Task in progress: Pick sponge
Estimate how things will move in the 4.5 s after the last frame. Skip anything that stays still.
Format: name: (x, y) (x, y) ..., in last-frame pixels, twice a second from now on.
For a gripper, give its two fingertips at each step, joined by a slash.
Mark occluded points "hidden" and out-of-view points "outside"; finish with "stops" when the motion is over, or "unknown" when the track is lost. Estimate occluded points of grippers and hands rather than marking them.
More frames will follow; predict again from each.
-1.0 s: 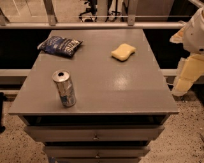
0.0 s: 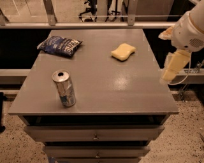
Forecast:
yellow sponge: (123, 52) (123, 52) (123, 52) (123, 52) (123, 52) (123, 52) (124, 51) (126, 48) (127, 45) (128, 40)
robot gripper: (164, 82)/(159, 36) (151, 73)/(148, 34) (141, 66)/(138, 32) (133, 63)/(132, 34) (126, 62)/(127, 36) (122, 61)/(126, 39) (122, 59)/(125, 42) (124, 55)/(125, 43) (127, 52)/(126, 39) (129, 48)/(128, 34)

